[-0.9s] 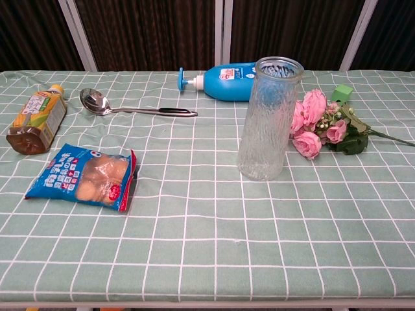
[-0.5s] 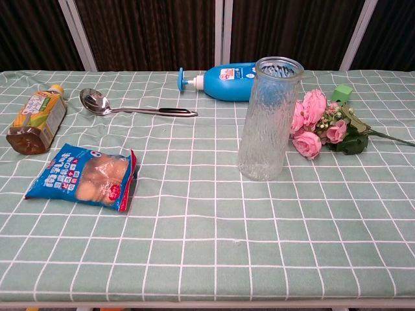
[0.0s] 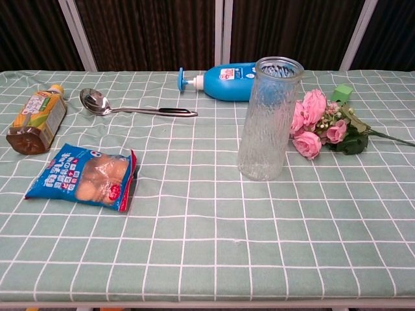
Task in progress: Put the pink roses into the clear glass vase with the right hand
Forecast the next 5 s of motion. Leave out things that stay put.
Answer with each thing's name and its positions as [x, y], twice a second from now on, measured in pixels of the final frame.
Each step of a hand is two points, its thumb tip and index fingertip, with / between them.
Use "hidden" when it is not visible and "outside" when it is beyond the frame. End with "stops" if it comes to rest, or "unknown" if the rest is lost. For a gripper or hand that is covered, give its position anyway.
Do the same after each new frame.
pink rose bouquet: [336, 127] [336, 127] [336, 127] [338, 125] [350, 101] [358, 40] hidden [311, 5] [307, 8] [292, 24] [283, 39]
right robot hand: outside [368, 139]/[348, 85] [338, 149]/[323, 101] [327, 141]/[321, 107] [334, 116]/[329, 87] [339, 52]/[332, 23] outside outside outside [267, 1]/[253, 0] [262, 12]/[248, 4]

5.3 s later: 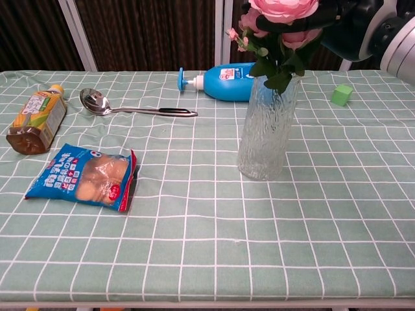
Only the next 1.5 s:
pink rose bouquet: [281, 47] [292, 43] stops
right robot hand: [257, 23]/[243, 8] [324, 51]/[310, 8] [390, 103]/[370, 16] outside

